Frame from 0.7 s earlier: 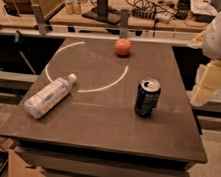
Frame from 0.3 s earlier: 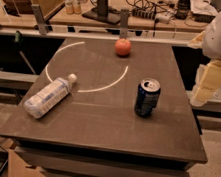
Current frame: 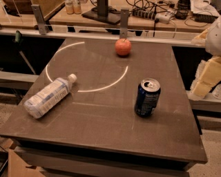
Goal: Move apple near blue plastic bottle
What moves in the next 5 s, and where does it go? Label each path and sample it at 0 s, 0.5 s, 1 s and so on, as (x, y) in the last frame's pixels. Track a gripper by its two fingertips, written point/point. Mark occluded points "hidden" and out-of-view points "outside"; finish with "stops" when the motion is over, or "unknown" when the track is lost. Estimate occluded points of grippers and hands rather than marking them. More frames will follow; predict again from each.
robot gripper: (193, 97)/(192, 41) (179, 78)/(189, 33) (169, 70)/(185, 31) (162, 68)/(181, 33) (154, 65)/(176, 36) (143, 62)/(166, 35) (135, 60)/(157, 35) (127, 60)/(149, 36) (119, 58)/(141, 36) (115, 54)/(131, 38) (117, 49)/(125, 38)

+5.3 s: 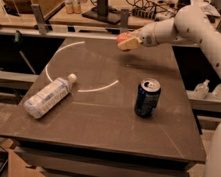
red apple: (125, 42) (122, 45) (118, 48) (106, 55) (97, 62) (90, 70) (86, 76) (87, 80) (87, 82) stops
robot gripper: (119, 46)/(127, 34) (117, 49)/(125, 36) (114, 52)/(121, 38) (101, 61)/(109, 44) (92, 69)/(99, 52) (85, 78)/(91, 60) (81, 84)/(88, 65) (79, 90)/(88, 65) (80, 97)/(92, 60) (92, 86)/(107, 48) (104, 75)/(122, 35)

